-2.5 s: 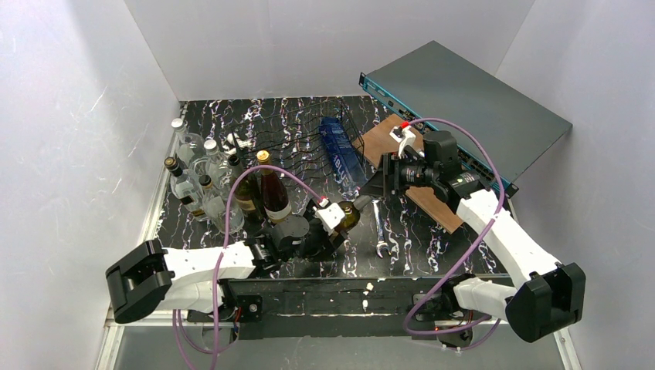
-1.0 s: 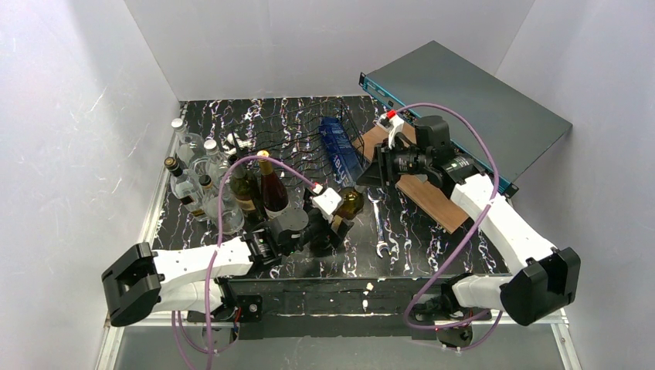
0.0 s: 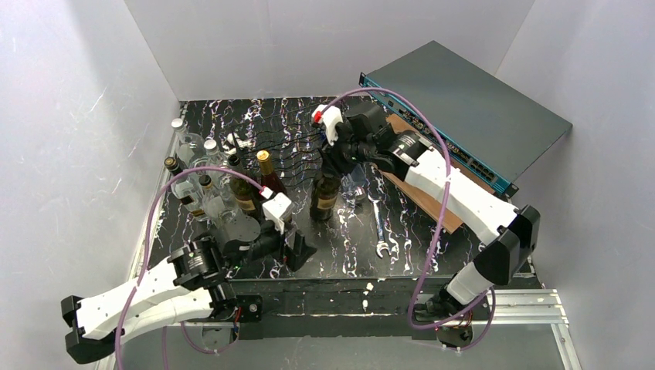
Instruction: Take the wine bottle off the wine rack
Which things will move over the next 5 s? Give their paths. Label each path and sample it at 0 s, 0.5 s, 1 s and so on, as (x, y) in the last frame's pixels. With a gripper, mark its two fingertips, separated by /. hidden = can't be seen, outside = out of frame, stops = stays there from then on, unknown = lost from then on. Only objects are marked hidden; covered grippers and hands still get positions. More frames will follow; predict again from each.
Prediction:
dark wine bottle with tan label: (325, 190) (311, 181) (303, 175) stops
left gripper: (315, 250)/(302, 239) (301, 255)/(288, 245) (296, 257)/(284, 246) (296, 258)/(283, 246) (299, 258)/(286, 246) stops
right gripper: (322, 162)/(336, 167) (302, 157)/(315, 160) (293, 150)/(307, 153) (288, 146)/(302, 148) (317, 162)/(331, 167) (349, 181)/(363, 189) (356, 186)/(371, 192) (350, 183)/(366, 185) (343, 179)/(361, 177) (340, 177)/(358, 173) (339, 176)/(357, 172)

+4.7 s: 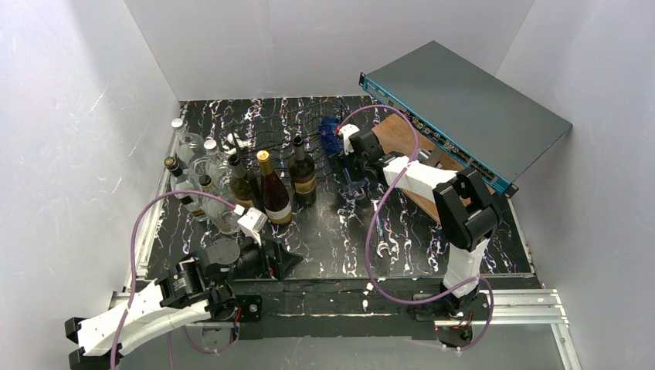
blue square glass bottle: (341, 155) (341, 155) (341, 156) (342, 160) (344, 166) (348, 173) (350, 180) (352, 184) (353, 188) (355, 191) (356, 193)
left gripper: (303, 258)/(289, 247) (303, 258)/(289, 247) (304, 258)/(290, 247) (303, 258)/(289, 247) (302, 258)/(288, 247) (302, 258)/(288, 247) (302, 258)/(288, 248) (306, 261)/(292, 250) (310, 264)/(296, 252) (314, 266)/(299, 254) (316, 267)/(301, 254)
right gripper: (339, 176)/(357, 172) (339, 176)/(357, 172) (339, 176)/(357, 172) (342, 181)/(360, 177) (347, 190)/(365, 185) (353, 197)/(370, 190) (358, 203)/(375, 197) (362, 207)/(379, 200) (366, 211)/(383, 204) (370, 214)/(386, 207) (373, 218)/(389, 210)

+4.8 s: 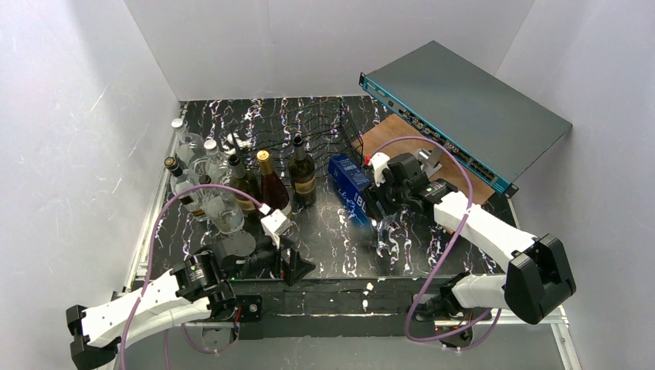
blue square glass bottle: (355, 191) (357, 198) (357, 200) (357, 204) (357, 205) (355, 205) (354, 209) (357, 210) (361, 218) (361, 230) (358, 235)
left gripper: (315, 267)/(301, 254) (317, 267)/(303, 255) (321, 269)/(309, 255) (324, 268)/(311, 254) (324, 268)/(310, 255) (321, 269)/(308, 256) (321, 269)/(308, 256) (323, 268)/(310, 256) (332, 263)/(319, 250) (351, 259)/(344, 229) (359, 255)/(349, 225)
right gripper: (372, 217)/(388, 210) (375, 220)/(390, 212) (376, 224)/(391, 215) (378, 228)/(392, 218) (380, 228)/(392, 217) (380, 228)/(391, 216) (382, 231)/(392, 220) (387, 227)/(394, 215) (393, 225)/(394, 212) (396, 229)/(393, 216) (398, 232)/(394, 219)

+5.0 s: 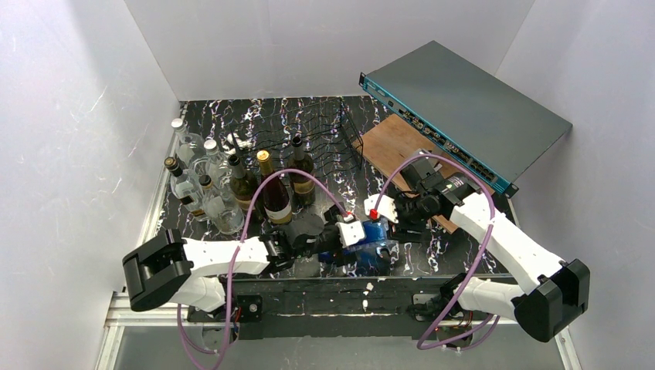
blue square glass bottle: (358, 235) (355, 238) (355, 238) (350, 238) (341, 236) (337, 234) (338, 233) (341, 228) (339, 226) (340, 215) (342, 203)
left gripper: (359, 256)/(349, 225) (361, 253)/(348, 226) (364, 252)/(351, 226) (358, 251)/(344, 227) (347, 250)/(332, 226) (341, 248)/(326, 226) (343, 246)/(327, 225) (348, 240)/(331, 220) (347, 238)/(331, 218) (341, 239)/(325, 222) (333, 243)/(317, 230)
right gripper: (398, 232)/(394, 219) (398, 234)/(394, 221) (398, 235)/(394, 222) (392, 227)/(387, 214) (388, 219)/(380, 209) (379, 204)/(369, 196) (370, 205)/(360, 198) (366, 205)/(354, 199) (364, 201)/(353, 197) (355, 191)/(352, 190) (345, 181)/(352, 182)

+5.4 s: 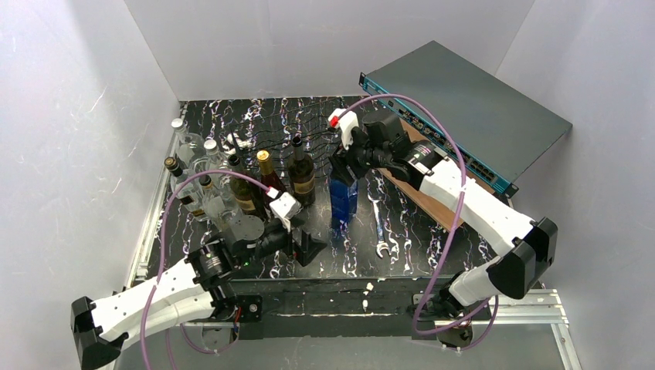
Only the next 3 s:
left gripper: (326, 245)/(311, 235) (322, 250)/(307, 239) (314, 251)/(302, 239) (295, 235)/(290, 214) (280, 210)/(279, 183) (271, 187)/(268, 160) (266, 181)/(262, 155)
right gripper: (338, 173)/(352, 177) (342, 166)/(355, 172) (350, 161)/(364, 170) (385, 161)/(403, 177) (408, 156)/(426, 176) (420, 144)/(433, 165) (428, 137)/(436, 158)

